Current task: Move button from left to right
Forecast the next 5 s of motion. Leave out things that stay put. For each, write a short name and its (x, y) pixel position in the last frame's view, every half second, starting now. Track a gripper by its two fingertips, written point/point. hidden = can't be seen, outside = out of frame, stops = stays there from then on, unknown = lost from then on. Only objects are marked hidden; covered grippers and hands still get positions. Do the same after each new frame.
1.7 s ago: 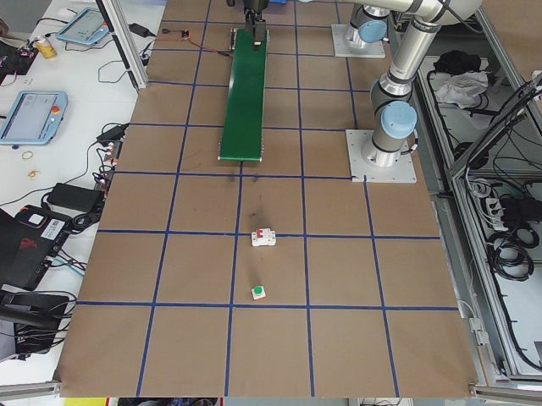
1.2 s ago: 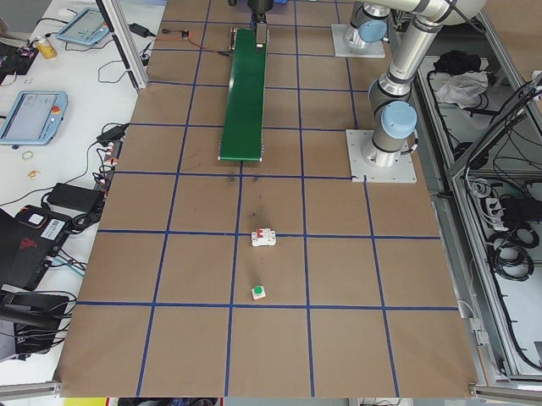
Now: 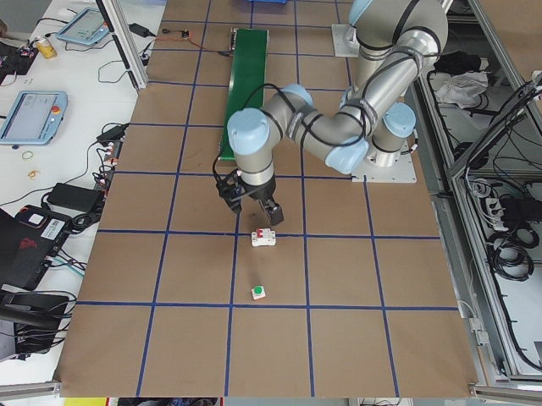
white push button with green cap: (258, 293) (258, 293) (258, 293) hidden hidden hidden hidden (255, 280) (247, 238) (239, 195) (237, 169)
robot gripper: (277, 222)/(237, 210) (276, 262)/(238, 251) (274, 294)/(240, 282) (267, 304)/(248, 284) (262, 314)/(255, 285) (262, 314)/(255, 286) (261, 311)/(256, 289) (259, 293)/(253, 277) (252, 246)/(244, 234) (245, 199)/(234, 191) (244, 171)/(232, 167)

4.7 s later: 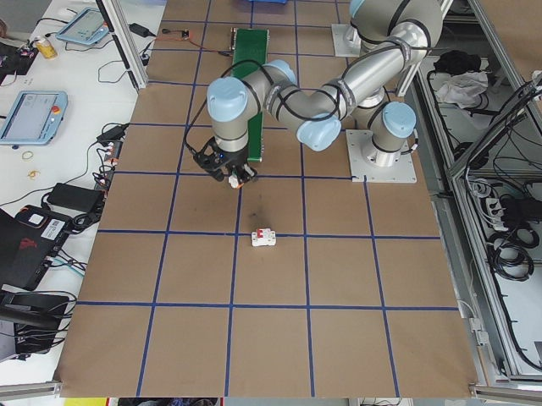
white push button with green cap: (235, 179) (238, 164) (241, 148) (243, 137) (244, 136) (244, 135) hidden hidden hidden (248, 86) (249, 77)
robot gripper: (243, 182)/(230, 176) (245, 165)/(233, 162) (247, 149)/(235, 147) (250, 137)/(236, 137) (252, 138)/(234, 137) (255, 138)/(231, 136) (253, 139)/(228, 130) (249, 111)/(230, 101) (246, 78)/(233, 67) (242, 45)/(236, 33) (242, 38)/(239, 26)

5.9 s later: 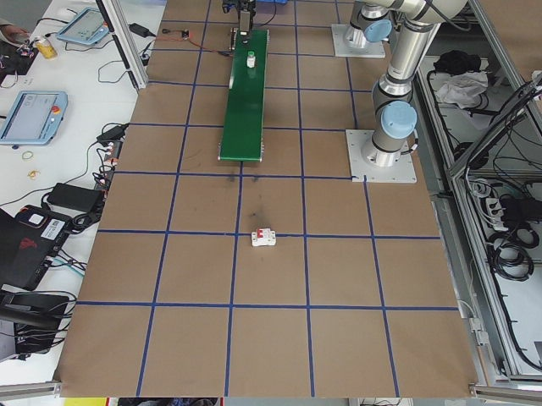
robot gripper: (245, 41)/(244, 29) (245, 40)/(245, 28) (245, 39)/(246, 27) (248, 38)/(248, 25) (251, 35)/(252, 23) (254, 34)/(254, 22) stops

